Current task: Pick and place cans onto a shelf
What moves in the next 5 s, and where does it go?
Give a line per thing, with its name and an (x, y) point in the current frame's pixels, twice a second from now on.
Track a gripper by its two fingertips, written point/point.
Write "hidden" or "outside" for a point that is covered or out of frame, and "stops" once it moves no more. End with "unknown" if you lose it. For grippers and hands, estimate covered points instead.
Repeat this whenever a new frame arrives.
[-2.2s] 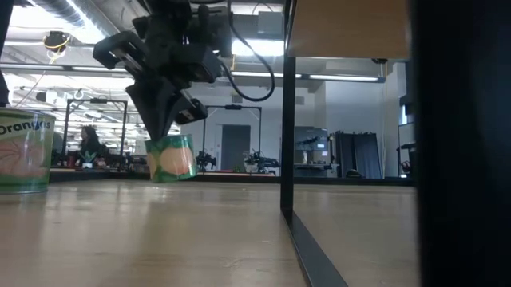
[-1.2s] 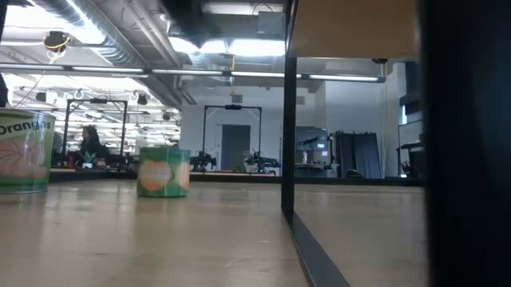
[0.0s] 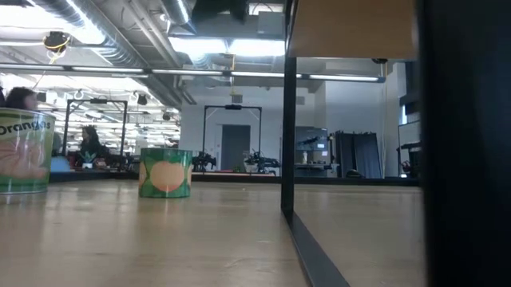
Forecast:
short green can with peach picture: (165, 173) (165, 173) (165, 173) (165, 173) (165, 172) (165, 171) (167, 155) (188, 81) (229, 22) hidden hidden
robot's right gripper: (193, 18)/(193, 19) (178, 81)/(180, 84) (179, 108)/(186, 112) (169, 134)/(177, 138) (178, 156)/(186, 159) (176, 162)/(177, 162) (172, 142)/(173, 142) (193, 74)/(194, 75) outside outside outside

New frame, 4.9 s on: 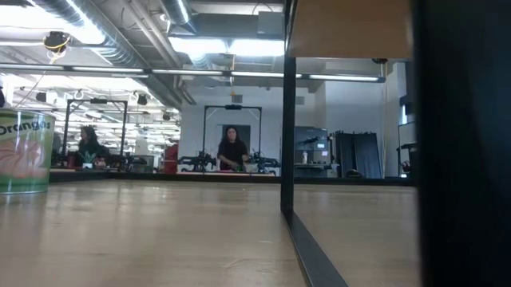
robot's left gripper: outside outside outside outside outside outside outside outside outside outside (57, 5)/(56, 4)

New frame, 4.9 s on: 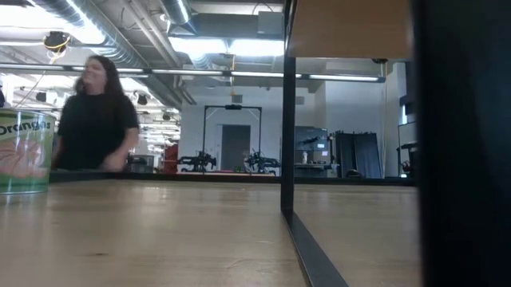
tall green Oranges can: (22, 151) (22, 151) (22, 151) (22, 151) (22, 151) (21, 151) (18, 152) (18, 153) (20, 153) (58, 121) (115, 124)
robot's left gripper: outside (31, 38)/(30, 34) (23, 88)/(25, 83) (32, 100)/(32, 96) (17, 117)/(15, 114) (14, 120)/(11, 118) (13, 111)/(10, 110) (10, 120)/(7, 120) (15, 121)/(15, 121) (49, 75)/(49, 75) (118, 71)/(118, 71)

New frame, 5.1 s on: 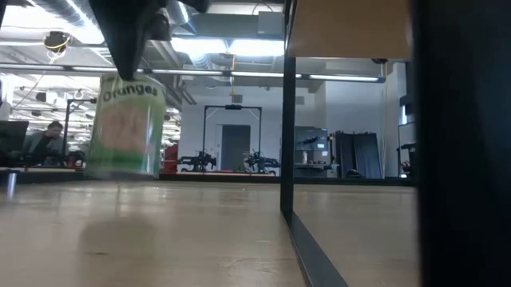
tall green Oranges can: (127, 127) (123, 147) (117, 147) (117, 147) (117, 147) (117, 147) (117, 147) (117, 147) (117, 147) (118, 147) (122, 146)
robot's left gripper: (124, 77)/(124, 77) (115, 90)/(114, 90) (89, 77)/(83, 72) outside outside outside outside stops
robot's right gripper: outside outside outside outside outside outside (142, 34)/(149, 45) (143, 96)/(149, 102) (139, 95)/(146, 103) (138, 107)/(145, 114) (142, 115)/(143, 115)

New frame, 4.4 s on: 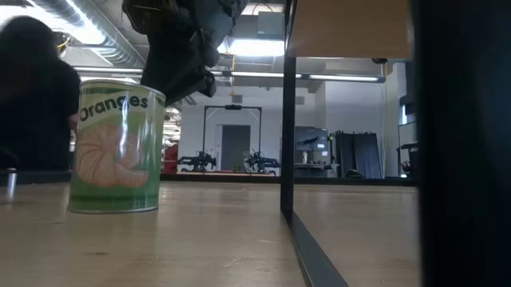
tall green Oranges can: (117, 147) (121, 146) (125, 146) (144, 141) (145, 136) hidden hidden hidden hidden hidden hidden
robot's right gripper: (138, 107)/(145, 114) (142, 114)/(143, 115) (142, 112)/(142, 112) (152, 96)/(152, 96) (154, 91)/(154, 91) (167, 41)/(167, 41) outside outside outside outside outside

